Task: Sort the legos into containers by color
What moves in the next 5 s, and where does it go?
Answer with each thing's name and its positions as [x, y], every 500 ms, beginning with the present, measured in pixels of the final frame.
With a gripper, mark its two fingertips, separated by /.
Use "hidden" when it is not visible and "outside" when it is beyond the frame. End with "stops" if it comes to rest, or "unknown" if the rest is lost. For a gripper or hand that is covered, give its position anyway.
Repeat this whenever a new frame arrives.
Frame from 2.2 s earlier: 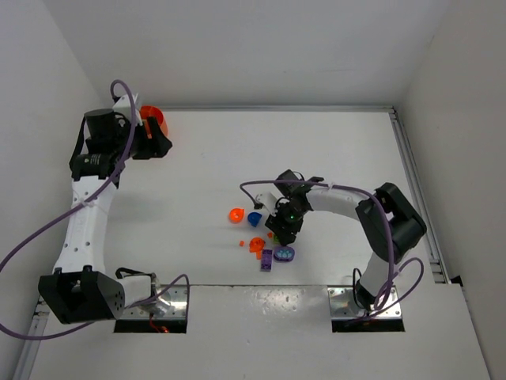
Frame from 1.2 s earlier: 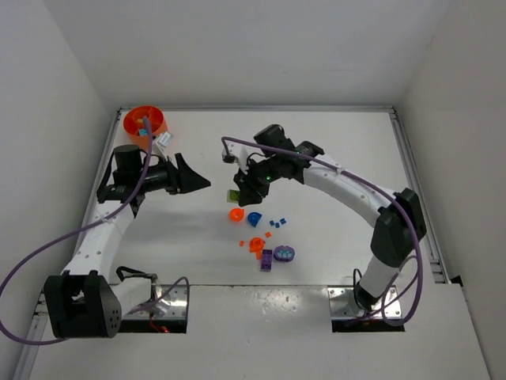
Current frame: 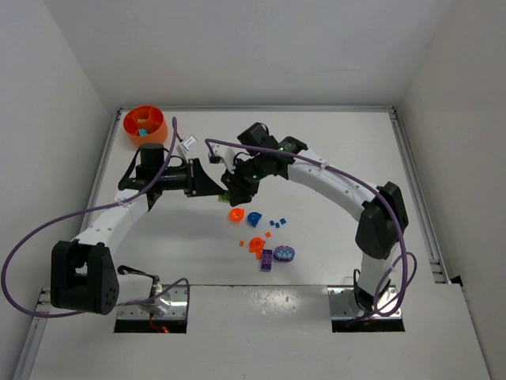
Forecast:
lime green lego brick: [225, 196] [203, 164] [161, 108] [151, 111] [141, 114] [138, 115] [141, 118] hidden [142, 119] stops
purple oval lego piece: [284, 253] [284, 253] [284, 253] [284, 253] [284, 253] [284, 253] [284, 253] [284, 253] [284, 253] [284, 253] [257, 211]
robot's left gripper: [222, 191]/[225, 191] [205, 153]/[210, 154] [146, 101]/[153, 101] [129, 105]/[135, 106] [131, 110]/[138, 110] [132, 107]/[139, 106] [135, 115]/[150, 114] [127, 101]/[152, 101] [150, 151]/[176, 155] [156, 162]/[180, 165] [177, 177]/[191, 179]
robot's right gripper: [232, 202]/[235, 194] [251, 214]/[260, 192] [265, 211]/[276, 191] [267, 210]/[278, 191] [267, 211]/[278, 192] [267, 213]/[278, 195] [270, 214]/[281, 196] [299, 254]/[302, 231] [292, 266]/[293, 242] [287, 260]/[288, 250] [266, 221]/[268, 208]

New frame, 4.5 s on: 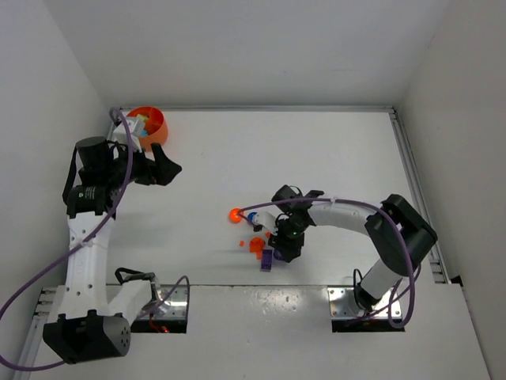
purple oval lego piece: [284, 253] [255, 208] [225, 186] [217, 187] [212, 189] [208, 183] [169, 152] [120, 115] [126, 121] [130, 127] [132, 129]
robot's left gripper: [157, 163]/[180, 166] [179, 178]/[192, 179] [195, 184]/[203, 183] [203, 187]/[211, 186] [206, 188]/[212, 187] [207, 188]/[210, 187] [153, 132]/[163, 131] [113, 114]/[123, 110] [119, 120]/[128, 116] [120, 124]/[133, 119] [111, 108]/[132, 101]
robot's right gripper: [287, 260]/[288, 250] [263, 218]/[265, 205] [227, 193]/[230, 181] [221, 196]/[224, 184] [216, 199]/[219, 186] [214, 205]/[220, 179] [244, 216]/[251, 187] [251, 214]/[260, 187] [253, 210]/[262, 184] [253, 211]/[263, 186] [263, 216]/[273, 194]

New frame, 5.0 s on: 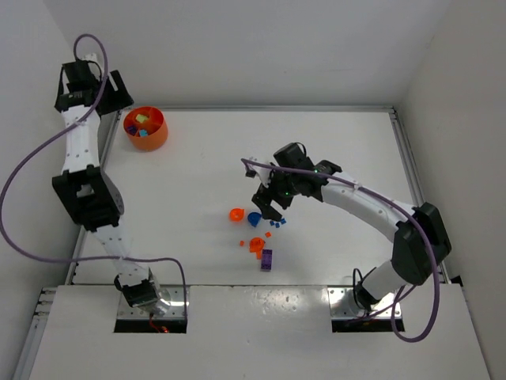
purple rectangular lego brick: [266, 260] [266, 260] [266, 260] hidden hidden hidden hidden hidden hidden hidden [198, 178]
robot's left gripper: [111, 108]/[132, 101] [133, 146]/[156, 147] [149, 158]/[168, 160] [152, 162]/[171, 164] [154, 164]/[172, 164] [168, 181]/[181, 182] [206, 205]/[212, 208] [214, 211]/[219, 214] [216, 213]/[219, 214] [216, 213]/[218, 214] [195, 183]/[200, 184]
robot's right gripper: [263, 216]/[273, 194] [280, 259]/[282, 237] [281, 262]/[267, 238] [281, 269]/[260, 253] [277, 266]/[260, 254] [265, 256]/[259, 250] [230, 219]/[226, 210] [225, 218]/[220, 209] [223, 218]/[219, 209] [225, 220]/[218, 202] [243, 201]/[246, 168]

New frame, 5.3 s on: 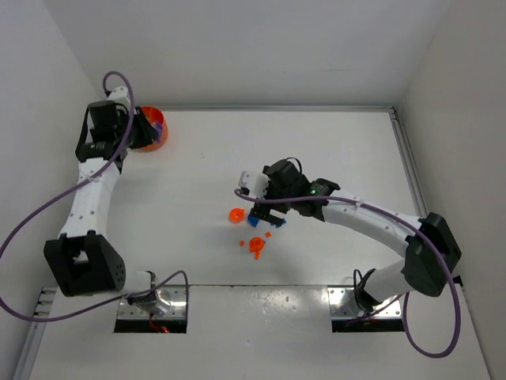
purple rectangular lego brick: [156, 131] [128, 117] [129, 121] [130, 126] [132, 128] [133, 128] hidden [133, 128] stops
round blue lego piece: [254, 218] [254, 218] [254, 218] [254, 218] [254, 218] [254, 218] [254, 218] [254, 218] [254, 218] [251, 218] [227, 252]
robot's left gripper: [150, 134]/[156, 132] [121, 114]/[127, 111] [122, 118]/[128, 114] [123, 122]/[128, 120] [123, 127]/[133, 123] [119, 116]/[133, 110] [153, 146]/[170, 150] [167, 166]/[182, 173] [170, 169]/[184, 175] [170, 169]/[184, 174] [172, 174]/[186, 177]
robot's right gripper: [267, 214]/[275, 185] [267, 209]/[283, 186] [269, 203]/[288, 183] [269, 202]/[287, 183] [269, 202]/[287, 183] [268, 201]/[287, 182] [278, 215]/[289, 198] [242, 214]/[249, 199] [243, 216]/[248, 213] [243, 217]/[248, 216] [240, 215]/[242, 215]

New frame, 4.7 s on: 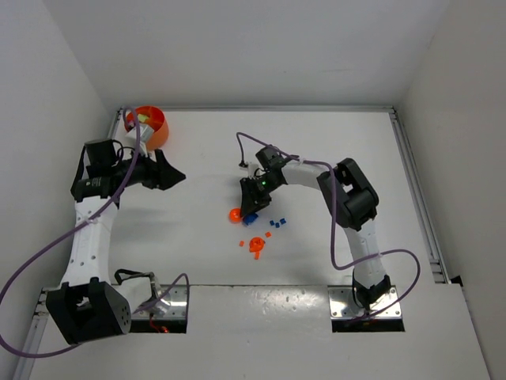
round orange lego piece: [236, 215] [230, 209] [230, 209] [230, 209] [229, 201] [224, 184] [213, 174] [207, 182] [202, 182] [152, 123] [115, 97]
round blue lego piece: [250, 218] [211, 276] [195, 273] stops
robot's left gripper: [171, 171]/[185, 175] [175, 181]/[188, 183] [175, 182]/[188, 185] [174, 180]/[188, 183] [174, 184]/[189, 186] [189, 191]/[200, 192] [200, 189]/[210, 190] [201, 186]/[208, 186] [202, 184]/[203, 184] [153, 131]/[154, 131] [110, 98]/[111, 97]
robot's right gripper: [241, 215]/[247, 215] [241, 216]/[241, 216] [236, 210]/[244, 210] [235, 207]/[240, 207] [236, 209]/[236, 209] [227, 173]/[227, 173] [218, 174]/[218, 174] [212, 180]/[212, 180] [207, 185]/[214, 183] [224, 168]/[239, 158] [236, 173]/[252, 163]

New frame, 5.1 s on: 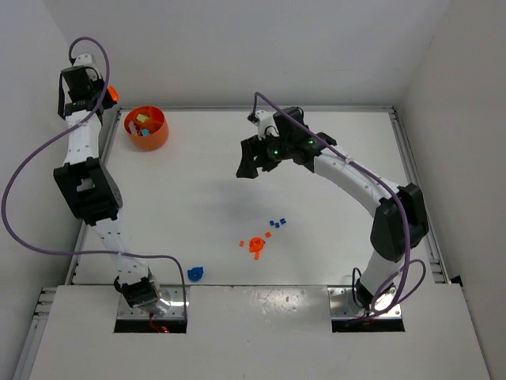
round orange lego piece: [111, 94] [123, 103] [135, 109] [135, 114] stops
robot's left gripper: [109, 97]/[110, 97] [121, 107]/[122, 106] [134, 112]/[136, 112] [129, 110]/[139, 108] [80, 63]/[105, 62] [130, 153]/[151, 155] [140, 166]/[160, 169] [146, 171]/[164, 172] [147, 172]/[165, 173] [148, 173]/[165, 173] [151, 176]/[167, 177]
robot's right gripper: [238, 174]/[254, 164] [243, 172]/[258, 165] [244, 175]/[259, 170] [245, 176]/[259, 171] [264, 206]/[274, 194] [270, 248]/[274, 228] [276, 257]/[271, 231] [270, 255]/[260, 229] [258, 255]/[248, 235] [255, 253]/[250, 244] [254, 253]/[248, 238]

